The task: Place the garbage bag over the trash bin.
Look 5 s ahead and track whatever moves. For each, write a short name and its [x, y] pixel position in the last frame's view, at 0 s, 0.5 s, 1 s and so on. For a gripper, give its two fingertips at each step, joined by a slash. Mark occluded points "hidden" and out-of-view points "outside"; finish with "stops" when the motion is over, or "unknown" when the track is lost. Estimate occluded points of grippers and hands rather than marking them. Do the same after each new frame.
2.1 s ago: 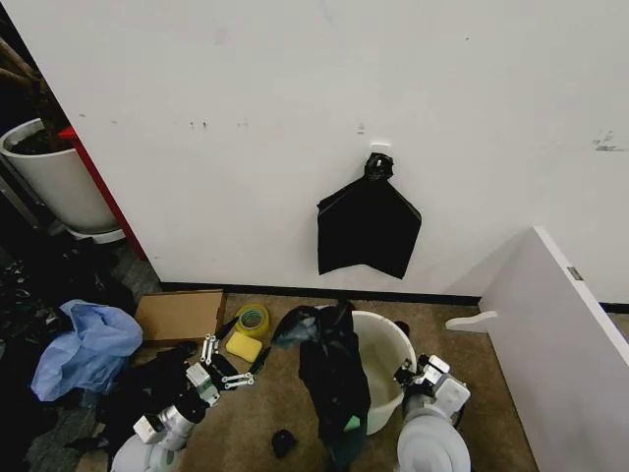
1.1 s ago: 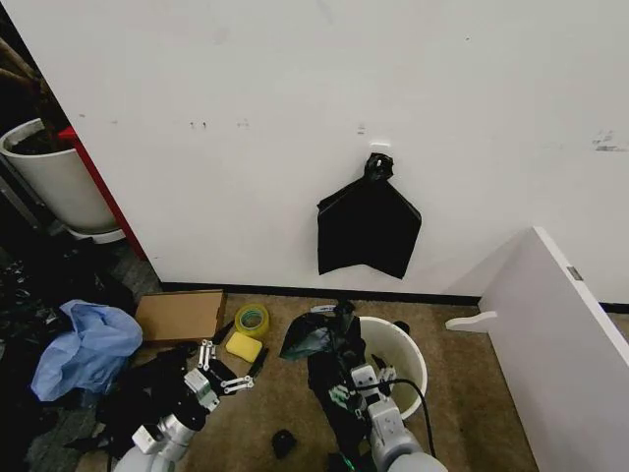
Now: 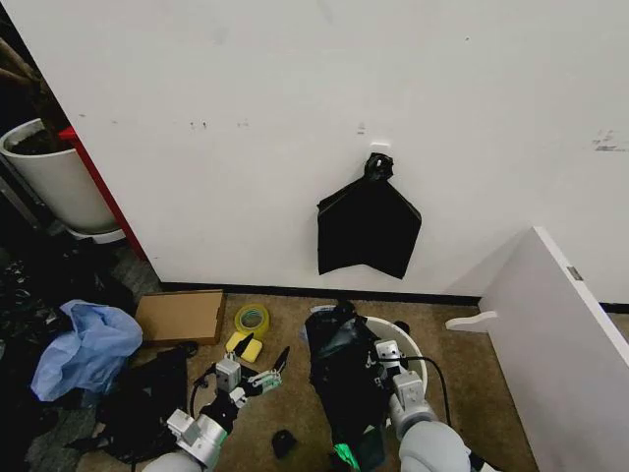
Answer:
black garbage bag: [346, 383] [344, 380] [339, 377] [338, 376] [339, 372] [334, 370] [325, 366] [324, 360] [331, 355] [340, 348] [338, 344]
white trash bin: [371, 379] [371, 378] [371, 378] [371, 379] [372, 376] [366, 374] [353, 369] [341, 365] [338, 364] [340, 360] [335, 355]
robot's left gripper: [254, 338]/[287, 350] [259, 349]/[294, 353] [291, 368]/[328, 369] [314, 374]/[349, 368] [321, 377]/[352, 370] [322, 374]/[335, 372] [306, 363]/[307, 363] [294, 351]/[294, 351] [286, 350]/[287, 350] [289, 336]/[290, 336] [293, 336]/[294, 336]
robot's right gripper: [370, 337]/[370, 337] [360, 326]/[360, 326] [348, 324]/[348, 324] [350, 324]/[350, 324] [351, 327]/[351, 327] [352, 329]/[352, 329] [352, 328]/[351, 328] [358, 314]/[358, 314] [394, 313]/[394, 313] [406, 324]/[406, 324] [397, 320]/[397, 320]

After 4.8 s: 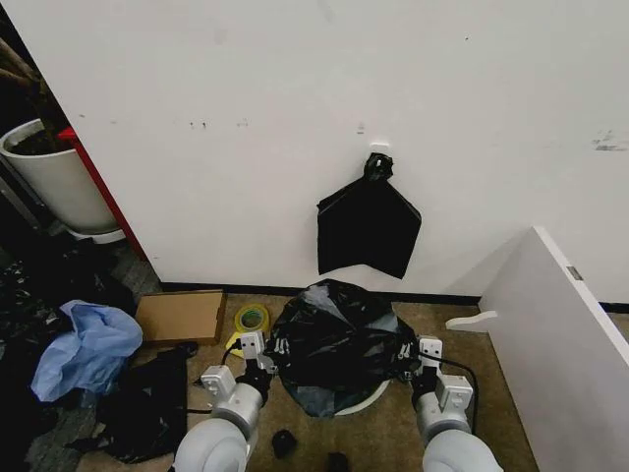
black garbage bag: [340, 344] [336, 343] [336, 349] [340, 352] [343, 355] [346, 358] [348, 360] [344, 355] [344, 353] [352, 352] [349, 345]
white trash bin: [336, 356] [334, 354] [334, 357] [336, 360] [339, 362] [341, 365] [344, 368] [344, 367] [349, 373] stops
robot's left gripper: [291, 328]/[292, 328] [292, 335]/[293, 335] [290, 342]/[290, 342] [292, 351]/[292, 351] [293, 344]/[293, 344] [295, 343]/[296, 343] [297, 345]/[297, 345] [293, 339]/[293, 339] [299, 333]/[299, 333] [301, 330]/[301, 330] [295, 324]/[295, 324]
robot's right gripper: [401, 331]/[401, 331] [407, 319]/[393, 319] [403, 311]/[365, 321] [412, 321]/[367, 332] [383, 314]/[338, 336] [362, 315]/[330, 342] [353, 316]/[342, 325] [345, 303]/[345, 303] [365, 270]/[365, 270] [396, 278]/[396, 278] [399, 278]/[398, 278]

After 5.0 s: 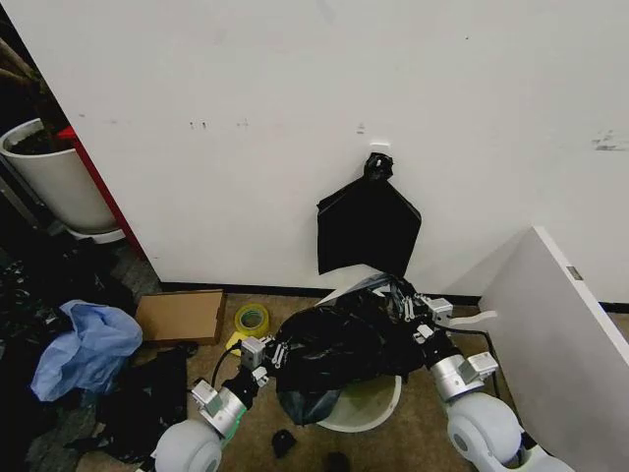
black garbage bag: [349, 345] [344, 332] [342, 327] [340, 323] [339, 314] [341, 292] [342, 291] [344, 290] [343, 289] [339, 294] [330, 298]
white trash bin: [346, 372] [347, 357] [344, 353] [342, 349] [341, 342] [343, 321] [344, 319] [347, 319] [347, 318] [340, 313] hidden
robot's left gripper: [295, 324]/[295, 324] [293, 319]/[293, 319] [296, 322]/[296, 322] [290, 320]/[290, 320] [292, 312]/[292, 312] [292, 300]/[292, 300] [292, 300]/[292, 300] [295, 297]/[295, 297] [294, 295]/[294, 295] [289, 292]/[289, 292] [273, 288]/[273, 288]
robot's right gripper: [399, 278]/[398, 278] [429, 277]/[406, 272] [410, 272]/[373, 277] [431, 299]/[388, 305] [417, 312]/[375, 308] [392, 344]/[354, 335] [370, 330]/[336, 322] [364, 333]/[335, 330] [348, 331]/[340, 330] [354, 340]/[353, 340] [386, 361]/[386, 361]

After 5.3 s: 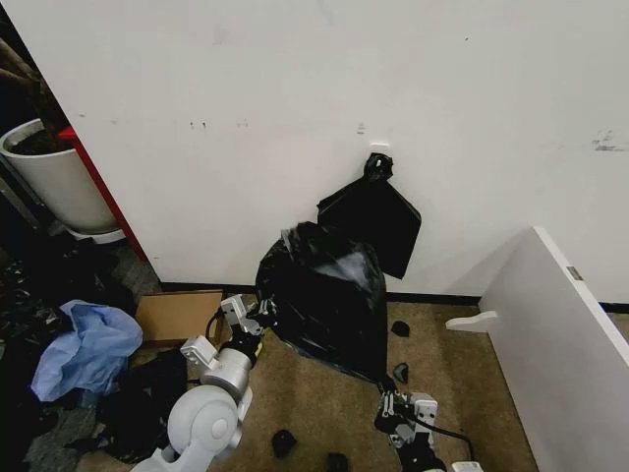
black garbage bag: [326, 299] [334, 299] [329, 309] [324, 319] [324, 328] [330, 332] [332, 332] [333, 331] [332, 331] [329, 323] [330, 324]
robot's left gripper: [273, 286]/[273, 286] [282, 301]/[282, 301] [277, 308]/[277, 308] [273, 308]/[273, 308] [275, 316]/[275, 316] [279, 315]/[279, 315] [283, 314]/[283, 314] [284, 314]/[284, 314] [283, 316]/[283, 316] [282, 309]/[282, 309] [281, 303]/[281, 303]
robot's right gripper: [378, 371]/[378, 371] [387, 336]/[387, 336] [418, 360]/[401, 357] [445, 390]/[401, 382] [391, 361]/[349, 384] [386, 329]/[346, 356] [370, 296]/[339, 323] [351, 290]/[337, 304] [348, 284]/[348, 284] [375, 257]/[375, 257] [388, 274]/[388, 274]

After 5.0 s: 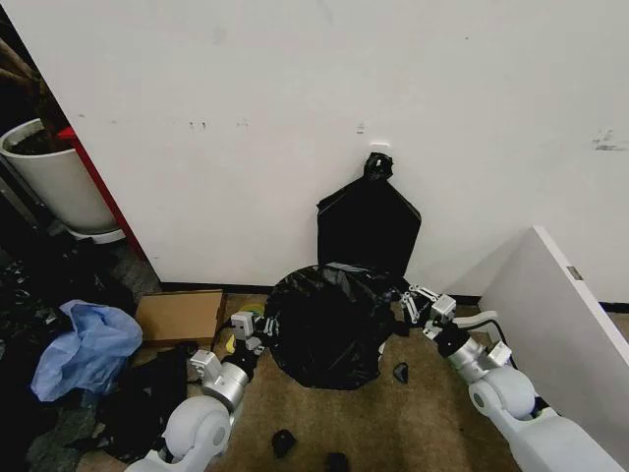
black garbage bag: [330, 324] [328, 316] [326, 305] [322, 294] [315, 282] [317, 283] [319, 284] [320, 285] [320, 286] [319, 287] [329, 295]
white trash bin: [328, 331] hidden hidden [322, 304] [316, 291] hidden hidden hidden hidden hidden hidden
robot's left gripper: [281, 303]/[281, 303] [276, 292]/[276, 292] [273, 292]/[273, 292] [274, 293]/[274, 293] [269, 286]/[269, 286] [274, 286]/[275, 286] [276, 287]/[276, 287] [276, 288]/[276, 288] [278, 291]/[278, 291] [276, 293]/[276, 293] [281, 297]/[281, 297]
robot's right gripper: [388, 274]/[388, 274] [394, 275]/[394, 275] [397, 282]/[395, 282] [423, 295]/[402, 299] [374, 317]/[356, 325] [374, 317]/[351, 327] [369, 317]/[361, 321] [364, 327]/[364, 327] [379, 327]/[379, 327] [391, 328]/[388, 329] [456, 340]/[431, 334]

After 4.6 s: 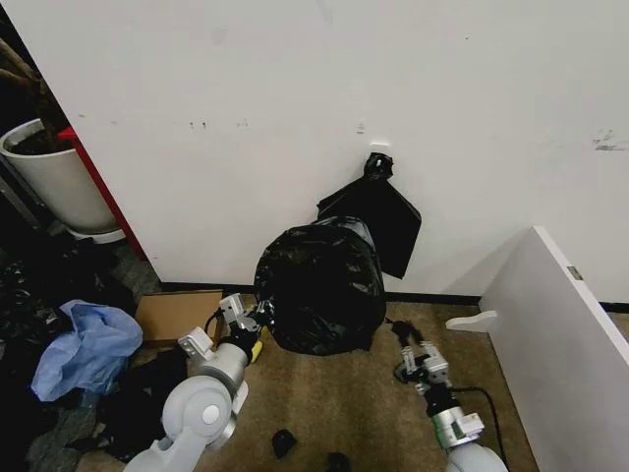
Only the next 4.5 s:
black garbage bag: [319, 287] [331, 297] [343, 306] [356, 313] [363, 318] [363, 323] [366, 328] [369, 333] [371, 337] [360, 335]
robot's left gripper: [276, 291]/[276, 291] [281, 300]/[282, 300] [294, 300]/[294, 300] [313, 305]/[313, 305] [317, 310]/[317, 310] [313, 312]/[313, 312] [323, 318]/[323, 318] [316, 318]/[316, 318] [320, 319]/[320, 319] [313, 315]/[314, 315]
robot's right gripper: [404, 325]/[397, 327] [450, 324]/[420, 318] [368, 311]/[339, 315] [352, 329]/[346, 329] [362, 336]/[362, 336] [354, 323]/[354, 323] [352, 302]/[352, 302] [380, 307]/[380, 307] [395, 305]/[395, 305] [359, 330]/[359, 330]

